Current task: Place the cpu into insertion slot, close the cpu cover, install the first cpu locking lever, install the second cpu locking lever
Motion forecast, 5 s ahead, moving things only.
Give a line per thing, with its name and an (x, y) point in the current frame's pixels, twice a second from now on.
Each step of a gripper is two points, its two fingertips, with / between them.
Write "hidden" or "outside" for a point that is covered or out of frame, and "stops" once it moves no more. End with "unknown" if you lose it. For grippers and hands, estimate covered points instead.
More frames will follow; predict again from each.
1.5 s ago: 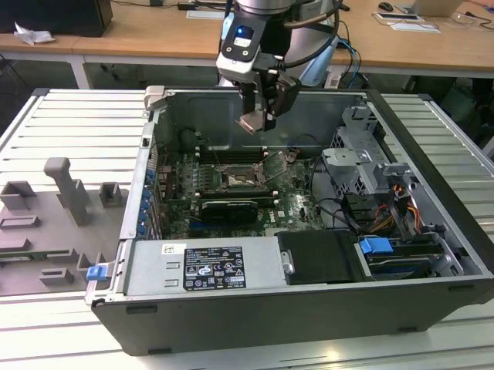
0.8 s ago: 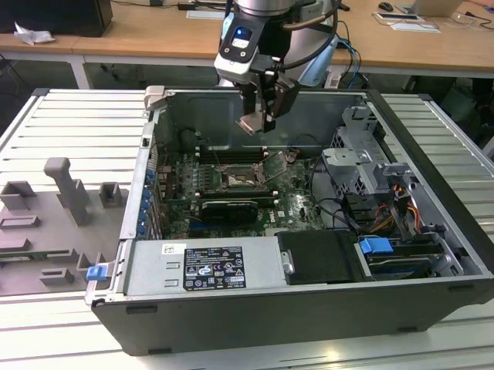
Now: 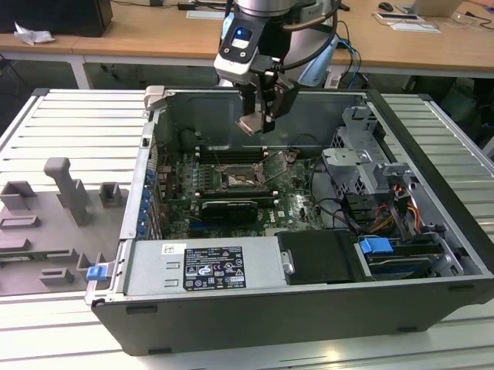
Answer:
gripper: (273, 144)/(257, 129) (273, 145)/(257, 129) (272, 146)/(258, 130) (272, 147)/(259, 130) (271, 148)/(260, 131) (270, 149)/(262, 132) (270, 150)/(263, 132) (269, 151)/(264, 133) (268, 152)/(265, 135) stops

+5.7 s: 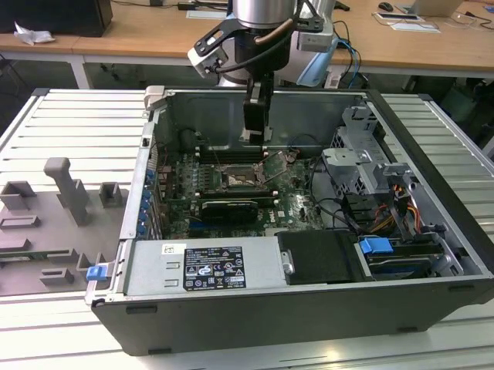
square silver CPU: (255, 133) (255, 136) (255, 139) (255, 141) (255, 142) (255, 143) (255, 144) stops
gripper: (264, 157)/(268, 140) (265, 160)/(266, 142) (266, 162)/(265, 144) (265, 164)/(265, 146) (265, 165)/(265, 147) (265, 166)/(264, 148) (264, 167)/(264, 149) (264, 167)/(264, 150) stops

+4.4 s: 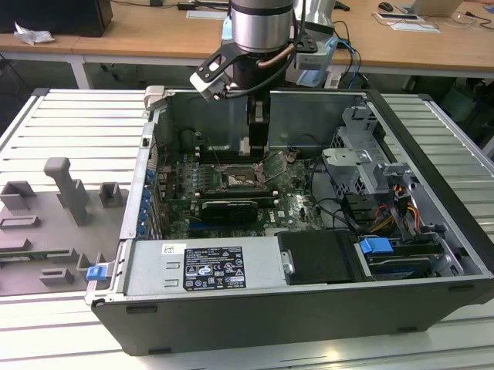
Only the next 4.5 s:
square silver CPU: (255, 146) (254, 147) (254, 150) (253, 152) (253, 154) (252, 156) (252, 157) (251, 159) (249, 161) (247, 162)
gripper: (264, 169)/(264, 151) (264, 170)/(263, 153) (263, 172)/(263, 154) (262, 174)/(262, 157) (262, 176)/(261, 159) (261, 177)/(260, 160) (261, 178)/(259, 161) (261, 180)/(257, 163) (259, 182)/(256, 165) (257, 183)/(254, 166)

